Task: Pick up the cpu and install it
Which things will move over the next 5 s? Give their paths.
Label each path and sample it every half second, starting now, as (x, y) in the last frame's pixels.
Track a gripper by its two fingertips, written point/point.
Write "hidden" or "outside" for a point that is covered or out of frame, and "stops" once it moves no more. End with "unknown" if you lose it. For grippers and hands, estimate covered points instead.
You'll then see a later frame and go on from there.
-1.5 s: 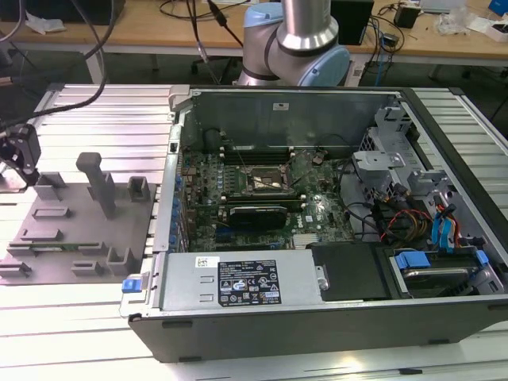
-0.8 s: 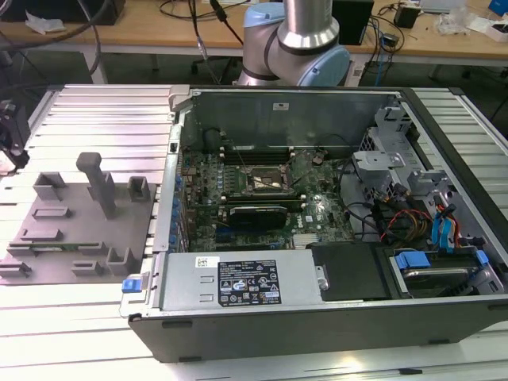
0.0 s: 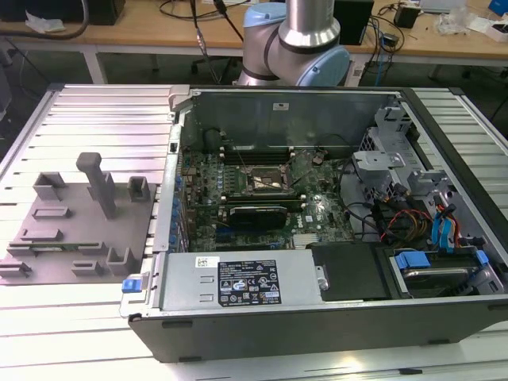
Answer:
square silver CPU: hidden hidden hidden hidden hidden hidden hidden (4, 105) (12, 105) (27, 105) (43, 105)
gripper: (10, 140)/outside (6, 134)/outside (1, 126)/outside outside outside (1, 114)/outside (15, 114)/outside (29, 114)/outside (40, 114)/(3, 115) (55, 114)/(18, 115) (71, 114)/(34, 115)

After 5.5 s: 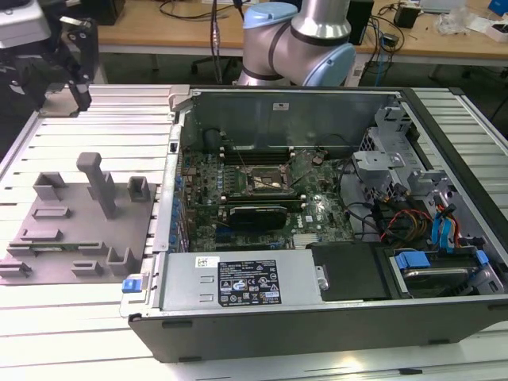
square silver CPU: (60, 105) (75, 105) (92, 105) (111, 105) (131, 105) (150, 105) (167, 105) (191, 105) (217, 105) (237, 105) (247, 105)
gripper: (87, 114)/(51, 114) (103, 113)/(66, 114) (120, 113)/(84, 114) (138, 113)/(102, 114) (157, 113)/(121, 114) (171, 113)/(136, 114) (186, 113)/(151, 114) (212, 112)/(178, 113) (234, 112)/(200, 113) (252, 112)/(218, 113) (268, 112)/(234, 113)

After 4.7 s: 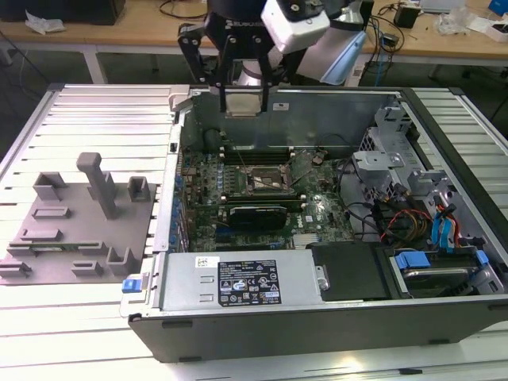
square silver CPU: (243, 105) (250, 105) (256, 112) (261, 119) (260, 123) (259, 126) (259, 131) (261, 135) (262, 138) (261, 140) (260, 142)
gripper: (261, 112)/(228, 113) (268, 112)/(235, 113) (273, 117)/(240, 118) (276, 125)/(244, 126) (275, 128)/(244, 129) (274, 131)/(244, 132) (273, 136)/(244, 137) (276, 140)/(247, 141) (275, 141)/(247, 143) (274, 144)/(247, 145) (273, 147)/(246, 148)

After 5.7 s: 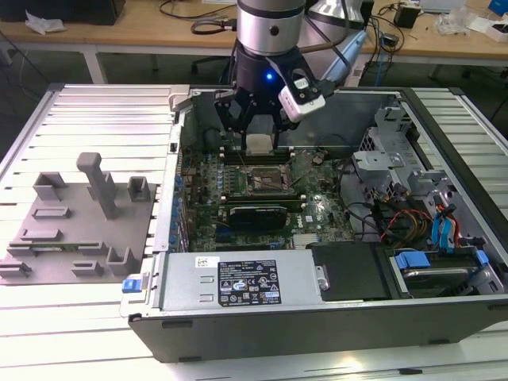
gripper: (272, 148)/(246, 149) (271, 148)/(245, 149) (271, 151)/(245, 152) (271, 151)/(245, 152) (271, 151)/(245, 152) (271, 151)/(245, 152) (272, 153)/(246, 151) (272, 154)/(247, 151) (273, 156)/(248, 150) stops

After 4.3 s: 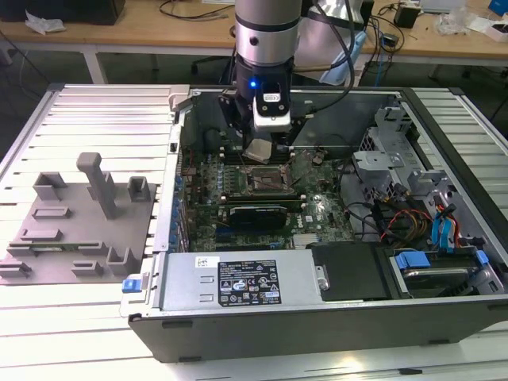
gripper: (273, 157)/(249, 150) (273, 158)/(250, 149) (273, 160)/(251, 149) (272, 162)/(253, 149) (271, 163)/(254, 149) (270, 165)/(256, 150) (269, 166)/(257, 150) (268, 167)/(258, 150) (267, 168)/(260, 151) stops

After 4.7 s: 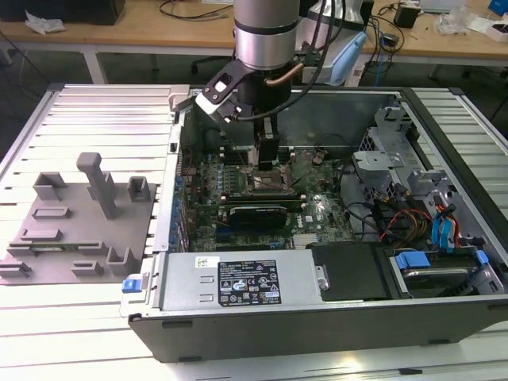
square silver CPU: (263, 156) (264, 158) (265, 160) (267, 162) (268, 164) (270, 166) (271, 168) (271, 169) stops
gripper: (264, 170)/(262, 152) (263, 171)/(263, 153) (262, 171)/(263, 153) (264, 172)/(262, 154) (271, 178)/(267, 160) (274, 180)/(270, 162) (273, 179)/(269, 162) stops

